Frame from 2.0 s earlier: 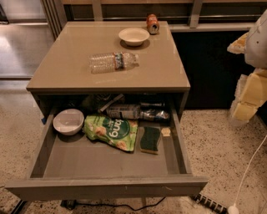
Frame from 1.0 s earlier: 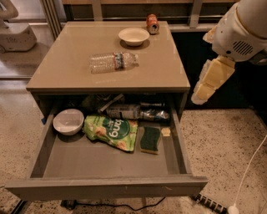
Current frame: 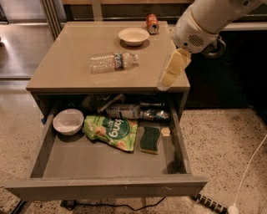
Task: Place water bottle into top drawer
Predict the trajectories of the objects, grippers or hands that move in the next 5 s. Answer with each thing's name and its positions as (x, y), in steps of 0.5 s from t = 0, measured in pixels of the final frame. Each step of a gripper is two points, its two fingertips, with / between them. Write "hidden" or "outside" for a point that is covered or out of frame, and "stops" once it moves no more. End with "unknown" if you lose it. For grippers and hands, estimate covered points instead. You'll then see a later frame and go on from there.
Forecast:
robot gripper: (162, 89)/(169, 36) (147, 85)/(151, 34) (131, 82)/(133, 33) (119, 72)/(123, 33) (113, 69)/(117, 33) (113, 69)/(117, 33) (113, 70)/(116, 34) (113, 71)/(114, 37) (113, 72)/(112, 39) (111, 69)/(110, 38) (108, 66)/(108, 37)

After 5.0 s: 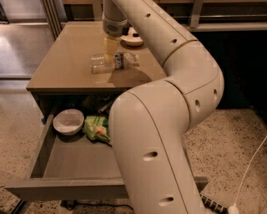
clear plastic water bottle: (113, 62) (113, 62) (113, 62) (113, 63) (113, 63) (113, 63) (113, 63) (113, 63) (121, 60) (133, 55) (149, 48)
robot gripper: (108, 66)/(108, 37) (106, 69)/(106, 40) (106, 72)/(105, 43) (105, 73)/(105, 48) (105, 73)/(105, 52) (105, 73)/(105, 56) (105, 71)/(106, 59) (105, 71)/(106, 59) (112, 69)/(113, 56) (123, 63)/(125, 50) (137, 56)/(139, 43)

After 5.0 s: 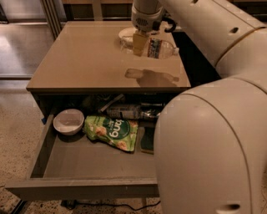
clear plastic water bottle: (149, 48) (159, 45) (162, 48) (162, 60) (165, 74) (166, 79) (168, 89) (166, 100) (161, 112) (158, 115) (152, 124)
robot gripper: (137, 56)/(139, 43) (146, 54)/(149, 40) (149, 57)/(151, 42) (150, 69)/(152, 54) (152, 83)/(155, 68) (153, 87)/(156, 72) (155, 97)/(157, 82) (154, 108)/(156, 93) (149, 120)/(151, 105) (147, 124)/(149, 109) (141, 133)/(143, 119)

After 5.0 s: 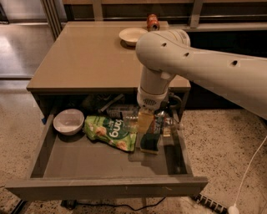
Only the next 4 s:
clear plastic water bottle: (152, 124) (144, 133) (141, 138) (139, 141) (135, 149) (134, 156) (134, 164) stops
robot gripper: (141, 133)/(143, 119) (134, 143)/(136, 128) (132, 148)/(133, 133) (130, 152)/(131, 137) (126, 159)/(127, 144) (126, 166)/(126, 151) (127, 173)/(127, 159) stops

